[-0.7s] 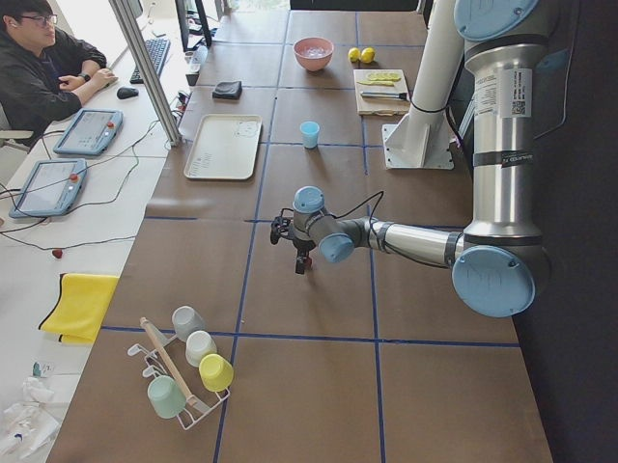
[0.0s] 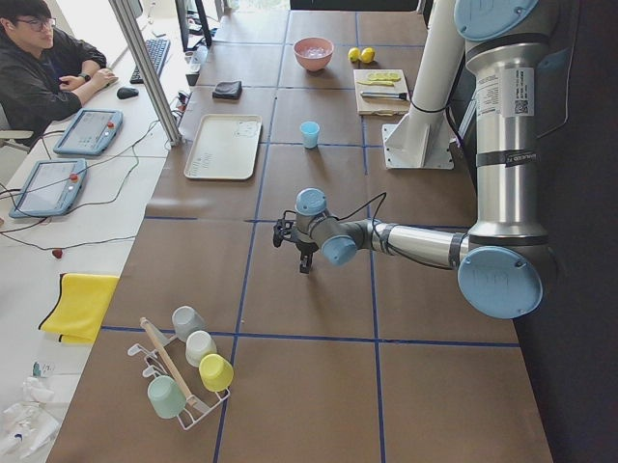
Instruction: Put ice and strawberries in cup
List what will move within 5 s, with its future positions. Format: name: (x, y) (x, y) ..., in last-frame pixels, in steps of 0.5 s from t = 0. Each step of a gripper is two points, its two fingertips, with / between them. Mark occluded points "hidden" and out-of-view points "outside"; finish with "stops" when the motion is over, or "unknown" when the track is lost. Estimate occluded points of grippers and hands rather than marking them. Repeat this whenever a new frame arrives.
robot's left gripper: (307, 272)/(311, 251) (307, 265)/(309, 257) (305, 247)/(307, 239) (303, 198)/(304, 191) (313, 148)/(315, 142) (321, 135)/(324, 130) (312, 127)/(313, 122) (305, 121)/(306, 116) (304, 122)/(305, 114) (304, 122)/(307, 107) (292, 140)/(301, 126)

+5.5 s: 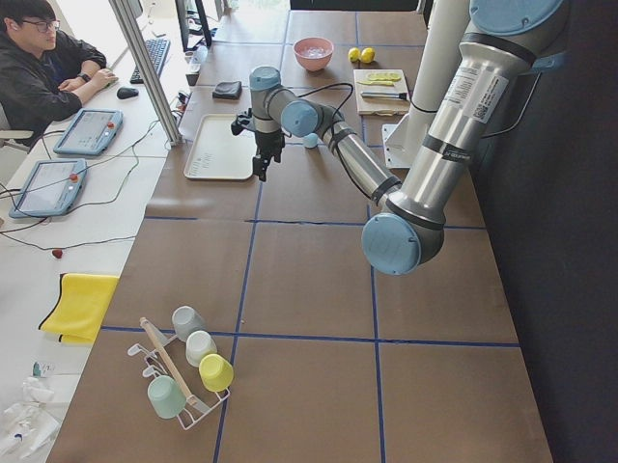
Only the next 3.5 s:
robot's left gripper: (265, 179)/(278, 161) (257, 228)/(273, 205) (279, 298)/(288, 268) (280, 322)/(287, 289) stops

